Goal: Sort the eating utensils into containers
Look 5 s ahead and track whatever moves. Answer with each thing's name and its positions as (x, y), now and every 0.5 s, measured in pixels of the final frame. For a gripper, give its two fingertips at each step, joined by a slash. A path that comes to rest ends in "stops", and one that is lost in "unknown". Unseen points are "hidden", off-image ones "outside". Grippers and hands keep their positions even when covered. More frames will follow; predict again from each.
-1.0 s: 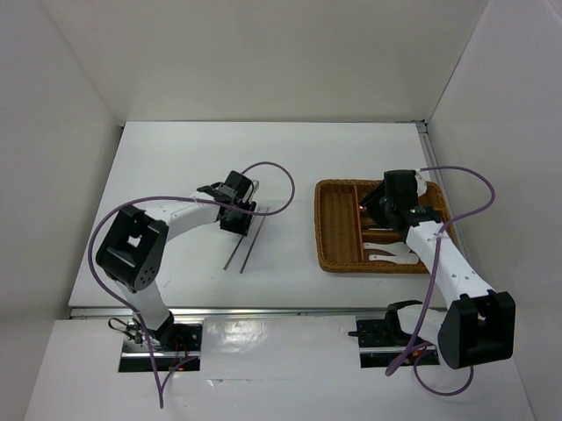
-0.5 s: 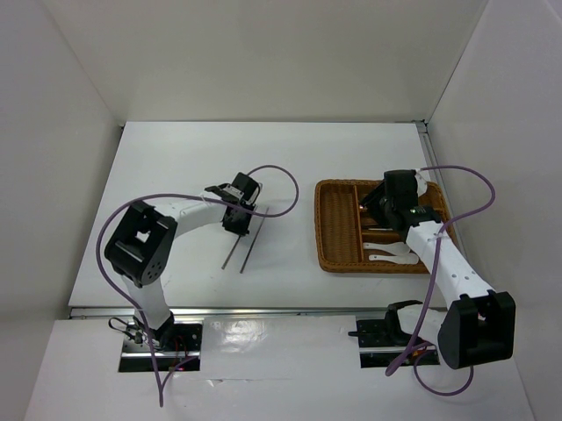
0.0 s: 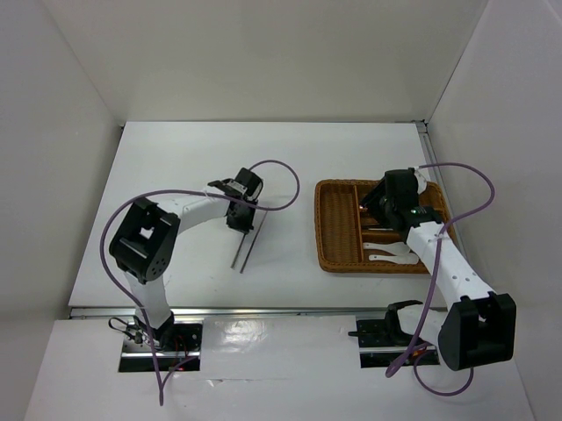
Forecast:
thin metal chopstick: (243, 235) (299, 203) (329, 214) (335, 224) stops
thin metal chopstick: (255, 240) (255, 240) (255, 240) (255, 240) (255, 240) (255, 240) (255, 240) (255, 240) (257, 238) (261, 225) (283, 218)
robot's left gripper: (246, 231)/(247, 231) (296, 199)/(297, 198) (327, 209)/(328, 209) (331, 213)/(341, 210) (302, 201)/(315, 199) (240, 234)/(253, 237) (244, 239)/(255, 242) (247, 244)/(254, 245) (257, 241)/(258, 242) (262, 226)/(263, 226) (282, 221)/(283, 221)
robot's right gripper: (361, 201)/(372, 212) (365, 200)/(378, 213) (372, 199)/(386, 214) (367, 202)/(381, 215) (366, 201)/(382, 215) (357, 204)/(373, 217) (356, 206)/(372, 219) (355, 207)/(371, 220) (349, 207)/(366, 219) (324, 205)/(339, 209) (290, 212)/(306, 211)

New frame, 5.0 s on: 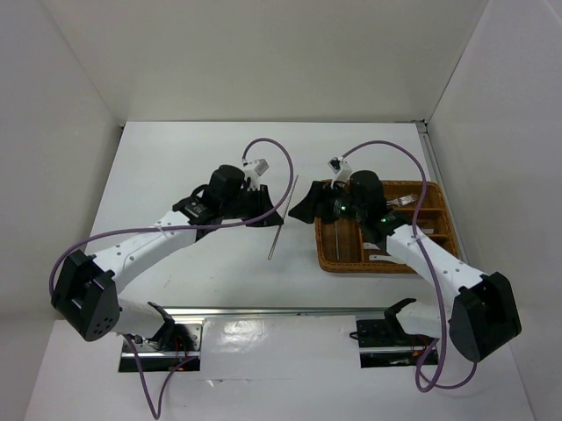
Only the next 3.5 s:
thin metal chopstick: (283, 218) (291, 222) (314, 205) (341, 201) (343, 226) (333, 226) (328, 226) (328, 226)
robot's left gripper: (282, 221)/(283, 221) (290, 225)/(291, 225) (278, 224)/(288, 224) (228, 207)/(241, 205) (225, 211)/(239, 208) (221, 209)/(235, 208) (215, 181)/(231, 181) (207, 184)/(224, 186)
robot's right gripper: (289, 212)/(306, 211) (288, 208)/(299, 208) (299, 190)/(300, 190) (341, 186)/(342, 187) (339, 212)/(342, 212) (327, 184)/(344, 185) (338, 167)/(368, 168) (337, 174)/(366, 176)

